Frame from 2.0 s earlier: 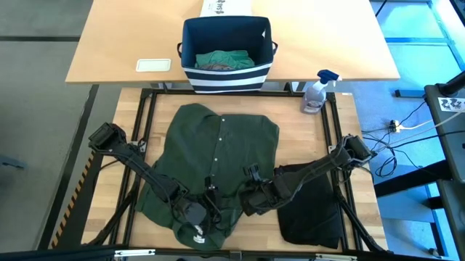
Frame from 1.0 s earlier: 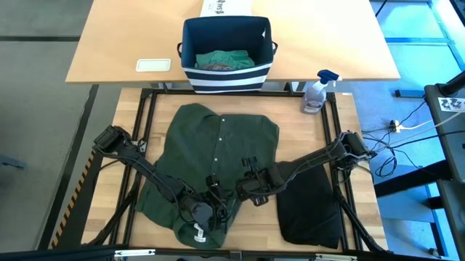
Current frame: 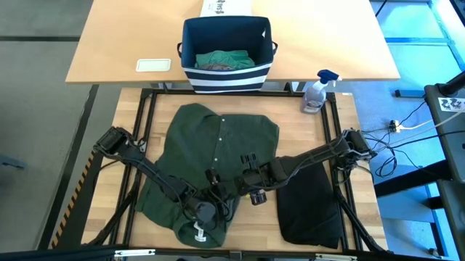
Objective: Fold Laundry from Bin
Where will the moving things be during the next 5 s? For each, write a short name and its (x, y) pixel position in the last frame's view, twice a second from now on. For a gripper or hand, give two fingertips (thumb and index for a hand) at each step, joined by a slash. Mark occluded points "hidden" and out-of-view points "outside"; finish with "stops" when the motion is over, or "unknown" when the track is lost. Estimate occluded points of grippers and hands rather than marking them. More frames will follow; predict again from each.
robot's left gripper: (233, 181)/(237, 195) (235, 186)/(236, 192) (235, 190)/(235, 190) (231, 192)/(231, 192) (227, 194)/(227, 194) (227, 194)/(227, 194) (226, 193)/(226, 193) (226, 192)/(226, 192) (226, 192)/(226, 192) (226, 192)/(226, 192) (230, 198)/(230, 198)
robot's right gripper: (243, 178)/(243, 178) (242, 176)/(242, 176) (250, 176)/(249, 172) (260, 172)/(259, 163) (254, 171)/(252, 163) (276, 147)/(275, 140) (278, 145)/(276, 138) (279, 146)/(276, 139) (276, 144)/(272, 135) (276, 136)/(275, 136) (280, 129)/(280, 129)

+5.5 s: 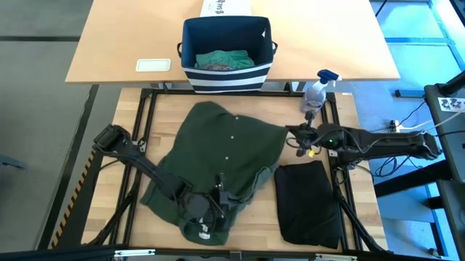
dark green button-up shirt: (214, 171) (210, 169) (203, 169) (201, 170) (201, 168) (200, 166) (196, 167) stops
human hand: outside outside outside outside outside (252, 259)/(259, 255) (235, 258)/(240, 253) (235, 258)/(240, 253) (233, 259)/(239, 254) outside outside
robot's left gripper: (244, 202)/(244, 202) (226, 199)/(226, 199) (198, 204)/(198, 204) (200, 199)/(200, 199) (181, 182)/(181, 182) (151, 186)/(151, 186) (144, 190)/(144, 190) (137, 190)/(141, 194) (163, 188)/(167, 193) (174, 180)/(177, 186) (178, 179)/(181, 185)
robot's right gripper: (286, 127)/(286, 127) (285, 123)/(285, 123) (256, 109)/(256, 109) (237, 104)/(237, 104) (232, 104)/(232, 104) (218, 106)/(218, 106) (211, 112)/(211, 112) (211, 113)/(211, 113) (211, 113)/(211, 112) (207, 114)/(206, 105) (216, 123)/(214, 113)

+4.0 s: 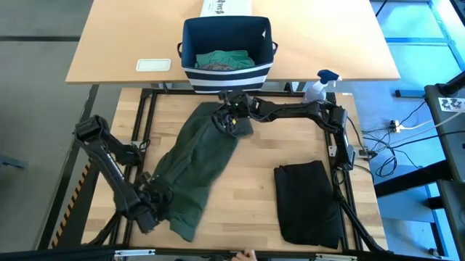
robot's left gripper: (163, 188)/(167, 193) (174, 180)/(177, 186) (178, 179)/(181, 185) (177, 172)/(180, 178) (157, 161)/(161, 166) (152, 159)/(157, 163) (183, 167)/(186, 173) (193, 184)/(196, 190) (190, 201)/(192, 207) (191, 220)/(192, 227) (189, 223)/(190, 230)
robot's right gripper: (211, 113)/(211, 112) (207, 114)/(206, 105) (216, 123)/(214, 113) (213, 151)/(210, 143) (215, 154)/(211, 146) (219, 151)/(215, 144) (222, 151)/(220, 143) (218, 153)/(217, 146) (216, 155)/(215, 147) (219, 153)/(218, 145) (223, 139)/(223, 132)

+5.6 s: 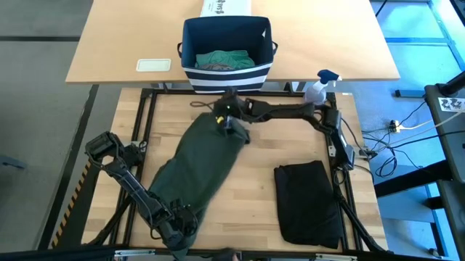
robot's left gripper: (188, 224)/(188, 231) (188, 224)/(189, 231) (189, 223)/(189, 229) (200, 192)/(200, 199) (207, 172)/(208, 178) (208, 141)/(210, 147) (208, 123)/(210, 128) (212, 117)/(214, 122) (214, 120)/(217, 125) (213, 120)/(213, 120) (197, 113)/(197, 113)
robot's right gripper: (217, 108)/(218, 101) (219, 110)/(219, 102) (227, 112)/(226, 104) (243, 123)/(242, 115) (244, 129)/(245, 122) (250, 139)/(250, 136) (240, 143)/(241, 136) (237, 142)/(238, 132) (237, 141)/(238, 132) (241, 141)/(243, 131) (244, 139)/(246, 130)

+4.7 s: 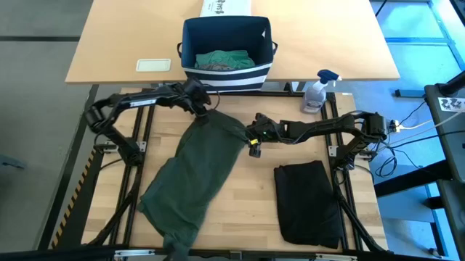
robot's left gripper: (209, 114)/(209, 114) (195, 111)/(195, 111) (194, 111)/(194, 111) (195, 111)/(195, 111) (195, 112)/(195, 112) (194, 113)/(194, 113) (192, 113)/(192, 113) (192, 113)/(194, 116) (190, 106)/(192, 110) (189, 104)/(192, 108) (209, 133)/(210, 138)
robot's right gripper: (242, 140)/(244, 130) (244, 139)/(247, 130) (240, 135)/(243, 126) (237, 133)/(242, 125) (236, 132)/(240, 125) (236, 133)/(236, 132) (235, 135)/(235, 135) (241, 136)/(241, 136) (246, 136)/(246, 136) (251, 142)/(251, 142) (251, 140)/(251, 140)

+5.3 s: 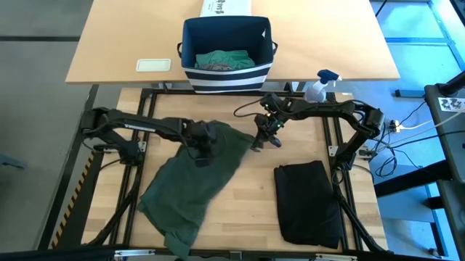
robot's left gripper: (211, 145)/(212, 151) (204, 155)/(205, 160) (197, 162)/(197, 167) (196, 162)/(196, 167) (196, 162)/(196, 167) (196, 162)/(196, 167) (213, 161)/(212, 167) (211, 183)/(210, 189) (204, 197)/(203, 202) (209, 187)/(208, 192) (211, 180)/(210, 186)
robot's right gripper: (253, 145)/(253, 145) (259, 149)/(259, 149) (260, 153)/(260, 153) (270, 164)/(269, 163) (274, 157)/(273, 152) (259, 151)/(258, 145) (261, 153)/(260, 149) (257, 150)/(257, 149) (260, 140)/(260, 140) (260, 138)/(260, 138) (259, 134)/(258, 134)

